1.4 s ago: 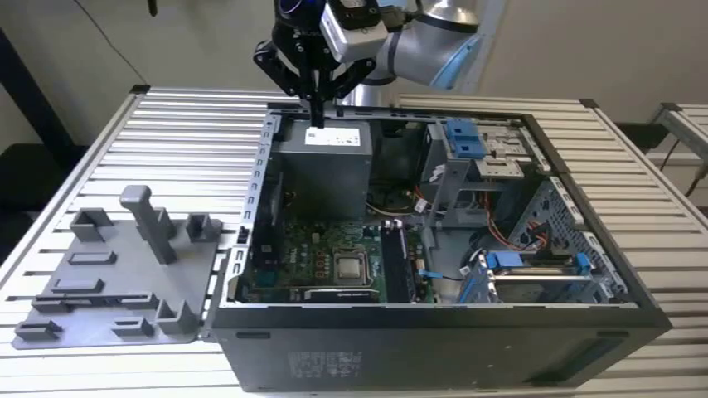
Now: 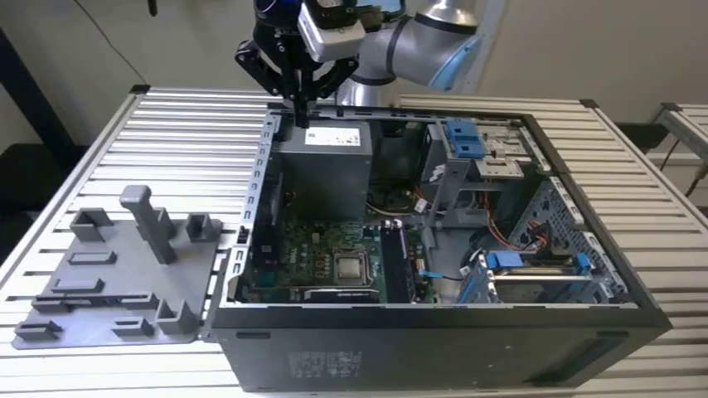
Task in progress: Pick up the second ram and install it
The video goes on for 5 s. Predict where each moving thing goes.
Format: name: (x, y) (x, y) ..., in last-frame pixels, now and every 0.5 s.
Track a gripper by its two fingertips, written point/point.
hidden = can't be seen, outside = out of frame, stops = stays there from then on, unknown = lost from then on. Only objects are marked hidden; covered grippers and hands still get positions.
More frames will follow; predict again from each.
gripper: (301, 123)/(301, 123) (296, 123)/(295, 123) (291, 123)/(291, 123) (286, 123)/(285, 123) (280, 123)/(279, 123) (274, 123)/(273, 123) (268, 123)/(268, 123) (261, 123)/(260, 123) (253, 124)/(252, 124) (243, 124)/(243, 124) (233, 124)/(233, 124)

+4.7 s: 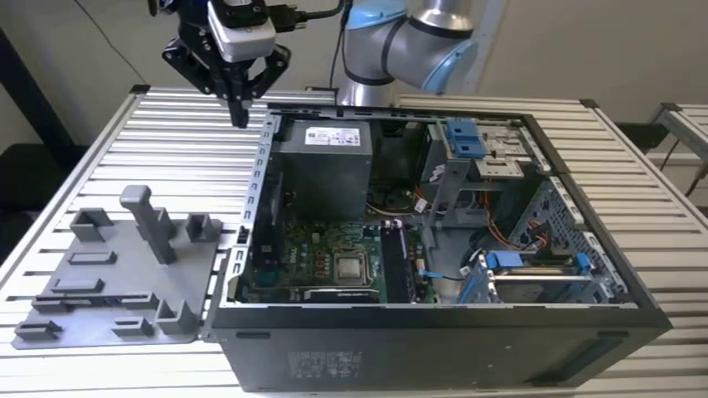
gripper: (239, 124)/(239, 124) (229, 124)/(229, 124) (219, 124)/(219, 124) (210, 124)/(210, 124) (201, 124)/(201, 124) (192, 124)/(191, 124) (184, 124)/(183, 124) (174, 124)/(174, 124) (162, 124)/(161, 124) (151, 124)/(151, 124) (144, 124)/(143, 124)

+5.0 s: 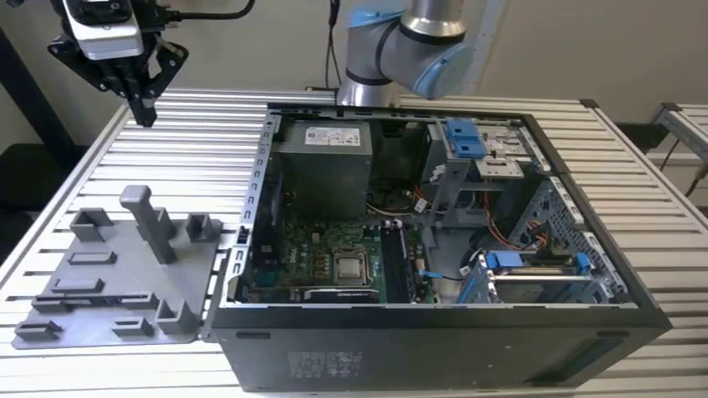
gripper: (144, 124)/(143, 124) (136, 123)/(136, 123) (130, 123)/(129, 123) (123, 123)/(122, 123) (116, 123)/(116, 123) (111, 123)/(110, 123) (103, 123)/(103, 123) (92, 123)/(91, 123) (77, 123)/(77, 123) (64, 123)/(63, 123) (60, 124)/(60, 124)

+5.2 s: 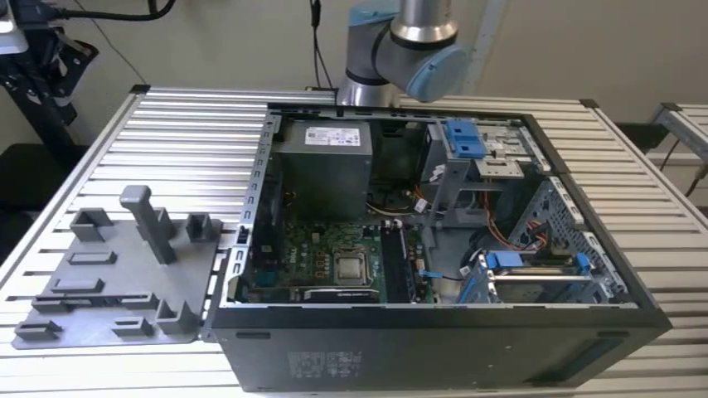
gripper: (60, 124)/(59, 124) (60, 124)/(59, 124) (59, 124)/(59, 124) (58, 126)/(57, 126) (55, 129)/(55, 129) (52, 132)/(52, 132) (50, 136)/(49, 136) (47, 139)/(47, 139) (45, 142)/(44, 142) (42, 146)/(41, 146) (40, 150)/(39, 150)

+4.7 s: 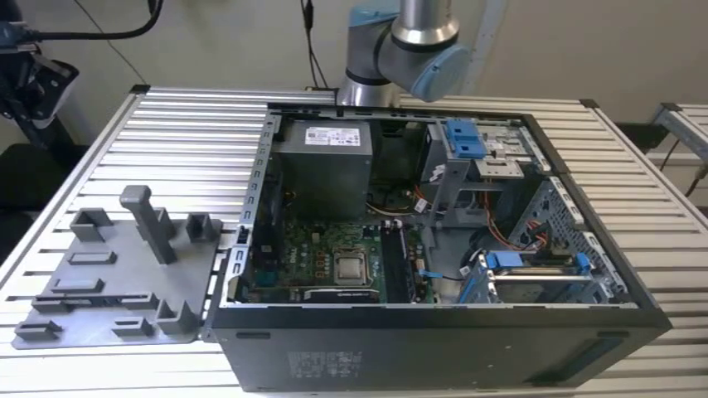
gripper: (41, 147)/(40, 147) (39, 151)/(38, 151) (33, 159)/(33, 159) (25, 172)/(25, 172) (21, 185)/(20, 185) (22, 197)/(22, 197) (23, 209)/(23, 209) (22, 220)/(22, 220) stops

